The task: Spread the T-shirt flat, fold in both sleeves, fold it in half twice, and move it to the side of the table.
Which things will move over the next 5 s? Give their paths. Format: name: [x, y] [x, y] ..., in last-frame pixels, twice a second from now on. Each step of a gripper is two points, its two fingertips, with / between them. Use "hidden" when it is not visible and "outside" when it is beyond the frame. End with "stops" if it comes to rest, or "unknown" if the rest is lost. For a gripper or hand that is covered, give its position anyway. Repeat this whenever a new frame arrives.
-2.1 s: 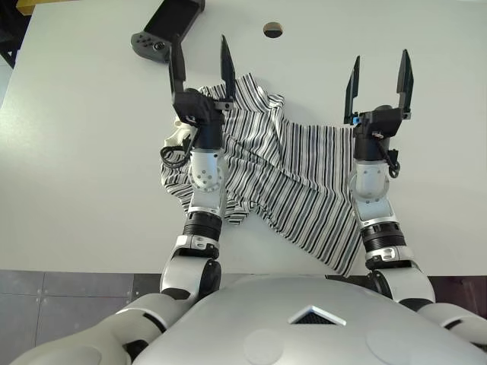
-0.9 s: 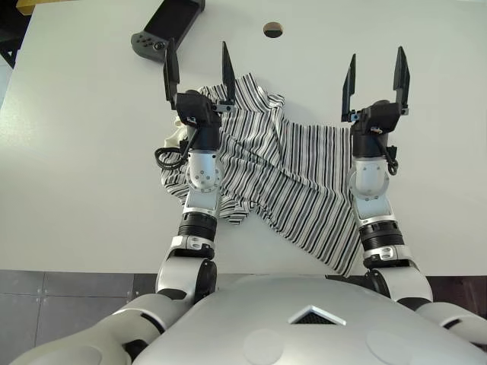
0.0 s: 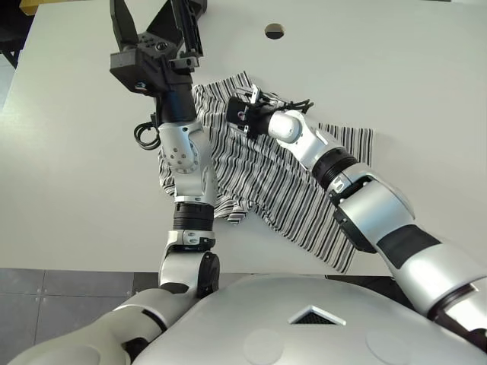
black and white striped T-shirt: [272, 168] [326, 139] [326, 139] [310, 134] [295, 129] [286, 126] [286, 126] [286, 126] [288, 138] [290, 157] [291, 158]
left gripper: [115, 0]/[177, 0] [109, 0]/[167, 0] [180, 26]/[229, 55] [190, 25]/[221, 57] [201, 24]/[212, 59] [182, 19]/[196, 49] [119, 7]/[168, 18] [87, 1]/[155, 3] [93, 1]/[158, 5] [79, 0]/[147, 0] [68, 0]/[141, 0]
right gripper: [231, 104]/[234, 100] [362, 70]/[367, 65] [382, 0]/[425, 0] [383, 2]/[435, 0] [385, 5]/[445, 0] [389, 37]/[444, 26] [396, 113]/[428, 92] [379, 163]/[393, 136] [344, 193]/[349, 168] [342, 227]/[347, 203] [358, 202]/[370, 177]

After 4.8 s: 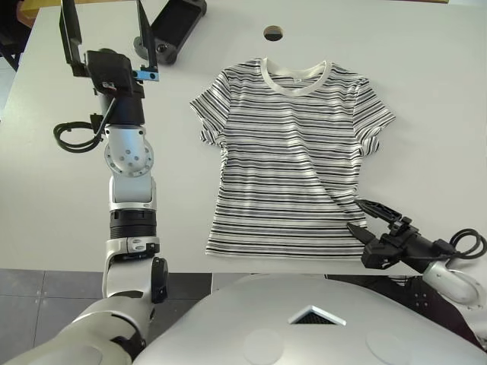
black and white striped T-shirt: [290, 157] [293, 158] [296, 158] [298, 157] [299, 157] stops
left gripper: [66, 0]/[138, 0] [71, 0]/[146, 0] [82, 0]/[157, 2] [105, 10]/[164, 22] [135, 36]/[160, 64] [183, 67]/[184, 97] [216, 71]/[206, 99] [209, 75]/[202, 105] [209, 92]/[205, 106] [215, 99]/[213, 104] [234, 92]/[232, 100]
right gripper: [347, 224]/[354, 201] [374, 169]/[393, 141] [380, 124]/[401, 93] [378, 82]/[401, 59] [411, 23]/[462, 17] [416, 2]/[485, 0] [403, 21]/[470, 0] [407, 21]/[476, 0] [418, 15]/[485, 0] [423, 14]/[485, 0] [424, 22]/[485, 3]

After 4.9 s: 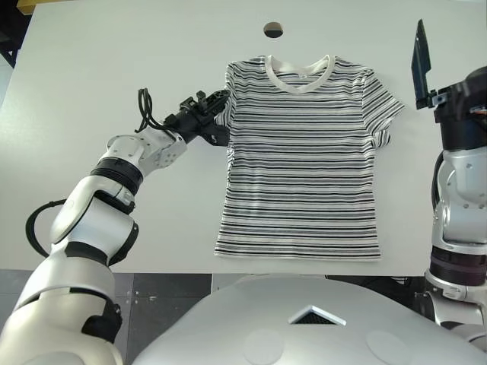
left gripper: [229, 92]/[227, 98] [255, 93]/[253, 107] [253, 47]/[261, 72] [238, 21]/[254, 51] [234, 27]/[251, 57] [236, 30]/[252, 60] [237, 32]/[254, 63] [239, 36]/[255, 65] [240, 39]/[255, 67] [208, 67]/[227, 95] [187, 212]/[190, 236]
right gripper: [421, 19]/[485, 0] [435, 36]/[485, 16] [428, 73]/[461, 41] [409, 101]/[426, 68] [398, 107]/[404, 86] [394, 104]/[395, 91] [387, 96]/[389, 89] [364, 95]/[366, 84] [340, 95]/[344, 80] [402, 68]/[440, 33] [400, 247]/[402, 222]

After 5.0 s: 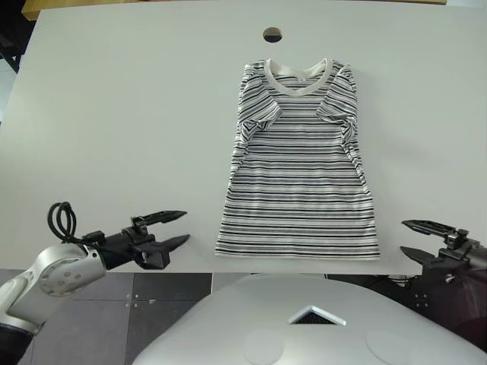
black and white striped T-shirt: [298, 163] [298, 163] [299, 163] [301, 152] [307, 118] [302, 99] [301, 103] [301, 106] [309, 118] [306, 155] [284, 184]
left gripper: [187, 212]/[190, 236] [228, 219]/[222, 241] [232, 230]/[229, 242] [235, 204]/[234, 210] [236, 106]/[237, 113] [236, 46]/[239, 50] [224, 36]/[240, 56] [253, 59]/[263, 84] [254, 52]/[266, 82] [202, 14]/[228, 43] [154, 0]/[195, 21]
right gripper: [400, 247]/[402, 222] [366, 258]/[358, 230] [363, 252]/[357, 237] [367, 209]/[364, 203] [387, 94]/[389, 84] [373, 63]/[377, 56] [364, 61]/[381, 40] [346, 100]/[360, 76] [341, 142]/[348, 117] [307, 185]/[306, 162] [259, 179]/[257, 153]

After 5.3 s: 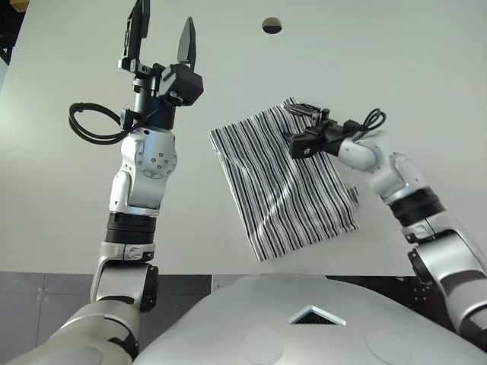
black and white striped T-shirt: [283, 182] [297, 149] [295, 151] [295, 151] [295, 151] [293, 161] [291, 172] [288, 169] [284, 147] [283, 137] [288, 120]
left gripper: [145, 0]/[190, 16] [164, 6]/[200, 34] [197, 132]/[207, 157] [246, 178]/[240, 201] [259, 176]/[250, 200] [256, 186]/[250, 204] [253, 196]/[250, 209] [247, 183]/[248, 193] [236, 135]/[243, 147] [189, 97]/[213, 113] [148, 72]/[188, 84]
right gripper: [282, 135]/[284, 106] [316, 115]/[329, 88] [366, 170]/[382, 144] [345, 202]/[341, 177] [336, 203]/[329, 179] [339, 209]/[332, 190] [341, 215]/[336, 201] [337, 196]/[335, 183] [324, 140]/[328, 122] [308, 90]/[325, 68] [287, 91]/[308, 74]

